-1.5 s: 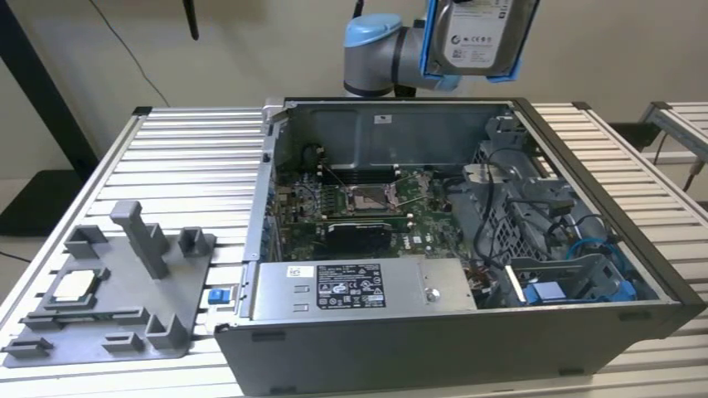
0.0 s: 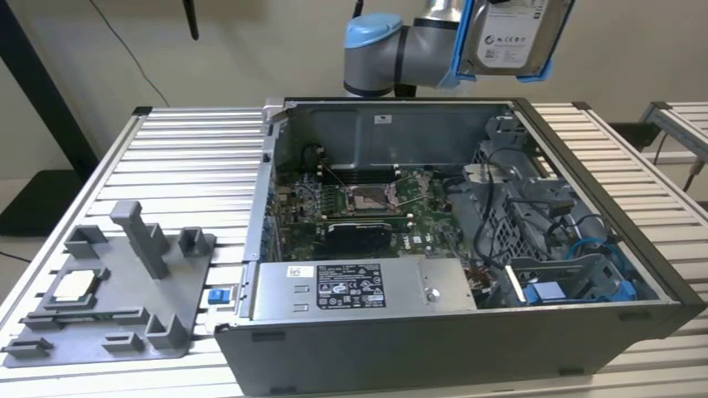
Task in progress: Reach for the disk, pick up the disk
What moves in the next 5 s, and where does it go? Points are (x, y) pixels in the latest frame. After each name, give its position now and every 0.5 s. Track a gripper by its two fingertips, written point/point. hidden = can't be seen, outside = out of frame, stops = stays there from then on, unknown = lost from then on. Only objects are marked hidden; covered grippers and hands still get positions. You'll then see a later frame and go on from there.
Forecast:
hard disk in blue caddy: (515, 24) (523, 24) (530, 24) (539, 24) (541, 24) (543, 25) stops
black two-finger gripper: (499, 1)/(496, 0) (506, 2)/(503, 0) (514, 2)/(511, 0) (523, 2)/(520, 0) (525, 2)/(522, 0) stops

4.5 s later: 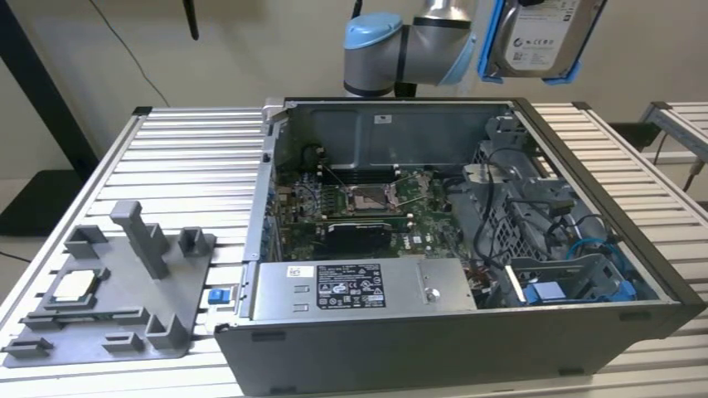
hard disk in blue caddy: (547, 27) (547, 27) (547, 27) (551, 30) (559, 34) (565, 37) (571, 40) (577, 43) (583, 46) (586, 49) (591, 54)
black two-finger gripper: (530, 4)/(525, 0) (530, 4)/(525, 0) (531, 5)/(526, 1) (535, 8)/(531, 2) (542, 13)/(538, 6) (549, 17)/(543, 10) (555, 21)/(549, 14) (561, 26)/(555, 18) (565, 30)/(560, 22) (567, 35)/(562, 26) (571, 42)/(565, 33)

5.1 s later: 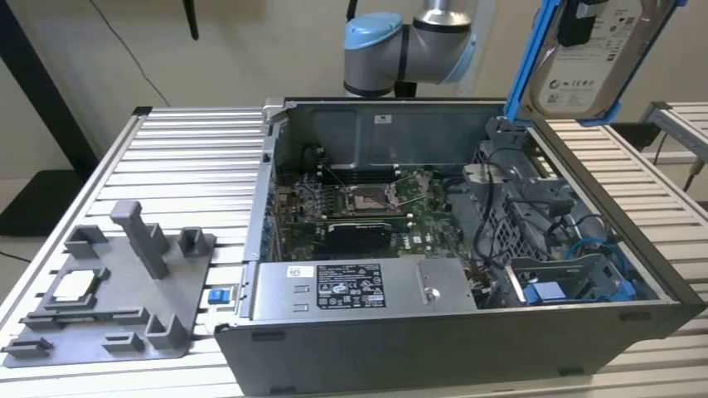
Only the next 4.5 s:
hard disk in blue caddy: (593, 55) (598, 62) (603, 74) (607, 87) (614, 103) (623, 119) (636, 137) (645, 153) (645, 164) (638, 172)
black two-finger gripper: (572, 44)/(566, 35) (576, 52)/(570, 42) (580, 66)/(573, 56) (584, 85)/(577, 74) (591, 104)/(584, 91) (601, 123)/(594, 110) (615, 144)/(607, 129) (626, 162)/(618, 147) (626, 175)/(618, 159) (619, 184)/(612, 167)

